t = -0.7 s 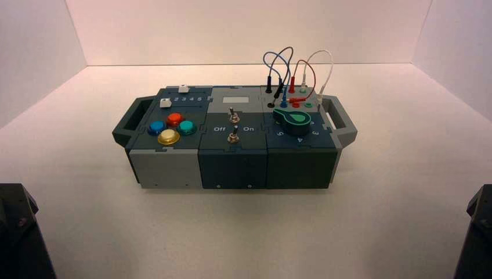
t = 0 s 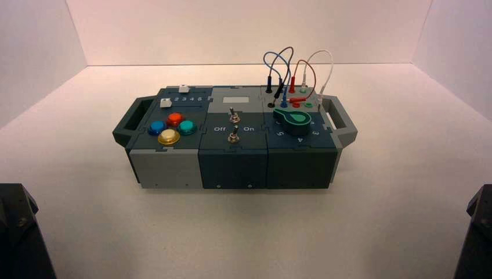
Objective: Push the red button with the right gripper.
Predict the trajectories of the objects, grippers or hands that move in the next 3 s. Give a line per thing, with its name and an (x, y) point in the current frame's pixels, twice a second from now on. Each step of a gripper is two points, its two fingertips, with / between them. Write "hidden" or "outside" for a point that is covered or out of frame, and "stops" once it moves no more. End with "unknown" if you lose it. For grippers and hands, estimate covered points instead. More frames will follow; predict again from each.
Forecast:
robot's left gripper: outside outside (97, 13)/(98, 13) (103, 36)/(103, 36) (78, 48)/(78, 48) stops
robot's right gripper: outside outside outside (252, 4)/(252, 4) (191, 51)/(192, 51) (169, 90)/(169, 90) (174, 110)/(174, 110)

